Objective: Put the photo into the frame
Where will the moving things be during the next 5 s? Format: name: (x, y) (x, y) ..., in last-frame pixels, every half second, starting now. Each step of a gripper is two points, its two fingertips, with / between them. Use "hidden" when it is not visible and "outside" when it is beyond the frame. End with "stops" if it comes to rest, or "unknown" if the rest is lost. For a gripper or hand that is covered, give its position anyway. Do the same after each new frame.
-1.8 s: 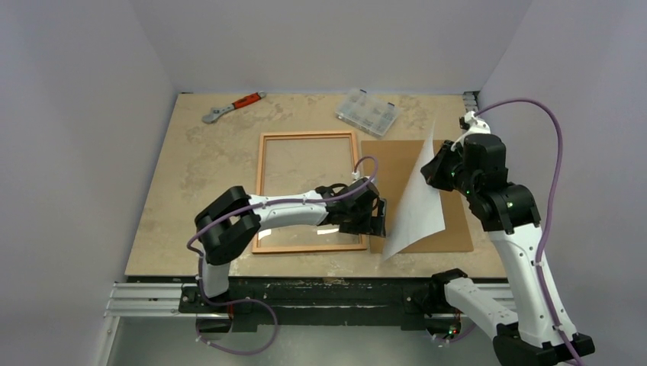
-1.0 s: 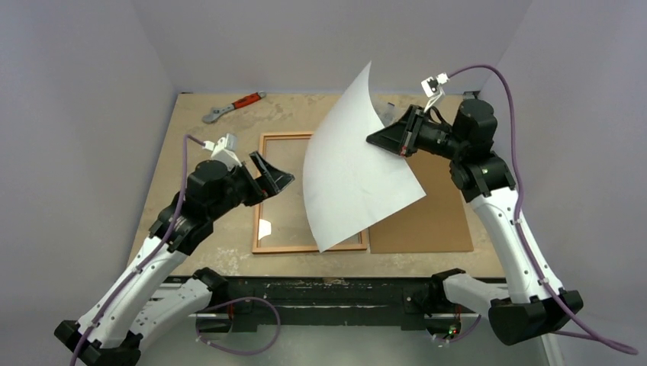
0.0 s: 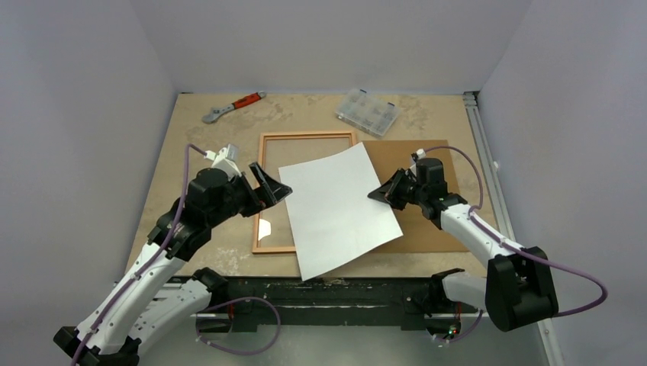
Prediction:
white photo sheet: (337, 209) (329, 201) (321, 193) (314, 186) (310, 187) (307, 188) (308, 189) (308, 190) (307, 189) (303, 187) (300, 185)
robot's right gripper: (370, 194)/(370, 194) (370, 179)/(370, 179) (354, 170)/(354, 170) (341, 170)/(341, 170) (335, 175)/(335, 175) (333, 181)/(345, 189) (340, 175)/(360, 184) (360, 189)/(374, 194) (358, 197)/(364, 199) (348, 197)/(351, 198) (347, 190)/(366, 196)

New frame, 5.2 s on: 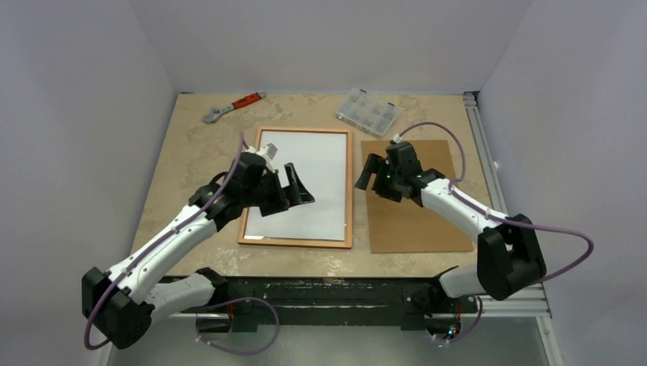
brown backing board: (416, 195) (416, 195) (416, 195) (416, 195) (416, 194) (410, 192) (385, 187) (368, 188) (368, 188) (369, 182) (370, 177)
robot's left gripper: (290, 207)/(312, 199) (361, 216)/(386, 215) (363, 219)/(391, 218) (359, 221)/(386, 219) (371, 216)/(397, 212) (368, 214)/(394, 211) (359, 197)/(388, 195) (301, 206)/(330, 201) (314, 215)/(339, 210) (319, 207)/(342, 201) (344, 193)/(362, 189)
robot's right gripper: (357, 185)/(378, 193) (417, 192)/(438, 208) (450, 195)/(472, 215) (456, 206)/(476, 227) (450, 199)/(468, 221) (444, 195)/(461, 216) (404, 198)/(420, 214) (400, 208)/(418, 224) (397, 204)/(414, 218) (394, 201)/(410, 215) (390, 201)/(403, 215)

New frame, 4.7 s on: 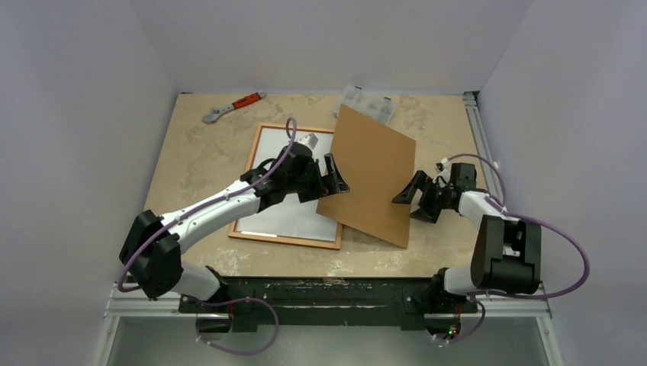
brown backing board: (370, 177) (370, 177) (369, 178) (370, 180) (370, 182) (352, 185) (348, 186) (370, 185) (395, 190) (403, 195) (404, 198)
robot's left gripper: (326, 195)/(348, 189) (348, 196)/(360, 193) (339, 199)/(347, 198) (334, 194)/(351, 194) (344, 196)/(344, 196) (330, 192)/(330, 192) (315, 191)/(315, 191) (349, 193)/(349, 193) (378, 203)/(378, 203) (386, 207)/(401, 218) (377, 206)/(403, 227)
robot's right gripper: (393, 201)/(408, 214) (389, 202)/(402, 215) (389, 202)/(403, 215) (390, 200)/(404, 212) (389, 203)/(402, 215) (390, 201)/(403, 213) (387, 191)/(401, 203) (400, 148)/(413, 160) (400, 156)/(414, 170) (409, 170)/(415, 176) (417, 176)/(420, 179)

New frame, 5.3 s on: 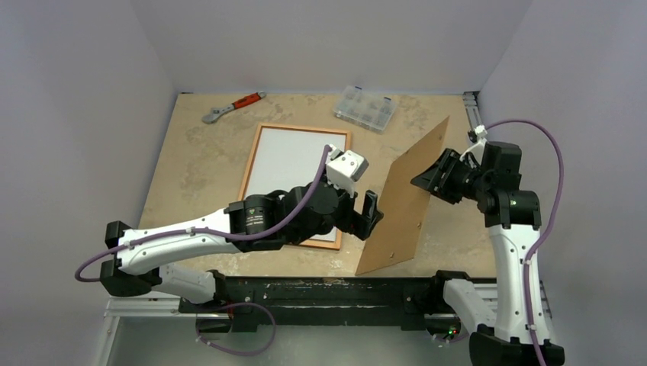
white photo sheet: (294, 184) (294, 184) (294, 184) (307, 184) (322, 184) (335, 185) (341, 187) (343, 188) (343, 188) (353, 192) (359, 192)
wooden picture frame: (294, 185) (294, 185) (294, 185) (307, 185) (322, 185) (335, 185) (341, 187) (343, 188) (343, 188) (353, 192) (359, 193)
brown backing board: (404, 200) (398, 204) (400, 194) (410, 181) (419, 172) (425, 166) (420, 170) (400, 184) (384, 191) (380, 189) (378, 191)
robot's left gripper: (355, 196)/(381, 213) (327, 198)/(354, 208) (325, 209)/(350, 215) (335, 227)/(353, 230) (350, 227)/(355, 227) (375, 238)/(376, 239) (346, 220)/(367, 221) (267, 203)/(288, 195) (266, 220)/(287, 214) (288, 238)/(304, 235) (299, 245)/(314, 243)
robot's right gripper: (414, 180)/(422, 185) (418, 190)/(419, 190) (424, 181)/(424, 181) (437, 158)/(437, 158) (441, 156)/(441, 156) (452, 151)/(452, 151) (453, 150)/(453, 150) (423, 168)/(423, 168) (409, 172)/(409, 172) (405, 171)/(405, 171) (402, 174)/(402, 174)

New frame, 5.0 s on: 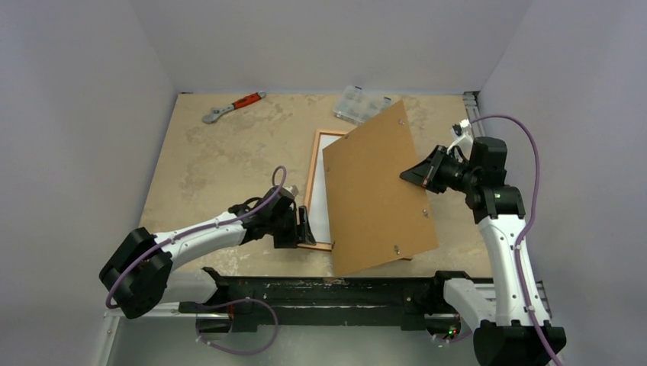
brown backing board: (378, 191) (378, 191) (378, 191) (378, 190) (378, 188) (378, 187) (375, 186) (371, 186) (368, 187) stops
robot's left gripper: (299, 245)/(314, 242) (300, 242)/(317, 240) (303, 229)/(315, 228) (308, 241)/(311, 240) (303, 246)/(323, 245) (298, 202)/(315, 195) (301, 222)/(312, 216) (304, 226)/(308, 224) (308, 224)/(310, 223) stops

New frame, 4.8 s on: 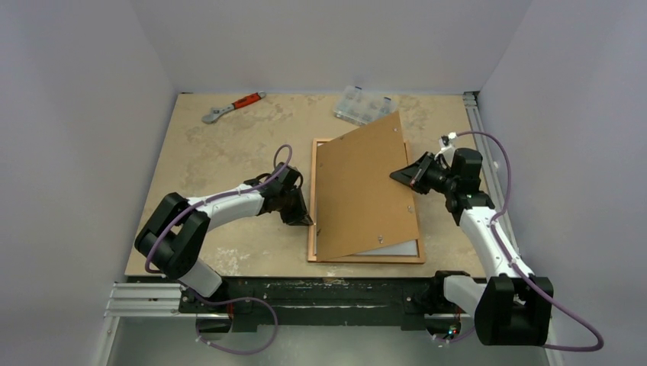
wooden picture frame: (365, 200) (366, 200) (367, 200) (367, 200) (367, 200) (367, 200) (367, 200) (367, 200) (366, 200) (358, 200) (344, 198)
brown backing board: (365, 188) (365, 188) (365, 186) (365, 187) (365, 188) (366, 191) (367, 194) (367, 195) (366, 195) (358, 198) (344, 197)
robot's left gripper: (310, 223)/(311, 223) (310, 223)/(311, 223) (311, 223)/(311, 223) (311, 223)/(312, 223) (311, 223)/(312, 223) (311, 223)/(312, 223) (311, 223)/(312, 222) (306, 223)/(306, 223) (300, 225)/(307, 223) (286, 206)/(308, 201) (285, 200)/(307, 196)
robot's right gripper: (392, 174)/(392, 174) (392, 173)/(392, 173) (393, 170)/(393, 170) (394, 167)/(394, 167) (393, 173)/(393, 173) (395, 178)/(395, 178) (394, 190)/(403, 195) (392, 191)/(405, 197) (387, 190)/(403, 198) (378, 197)/(397, 203) (354, 199)/(375, 202)

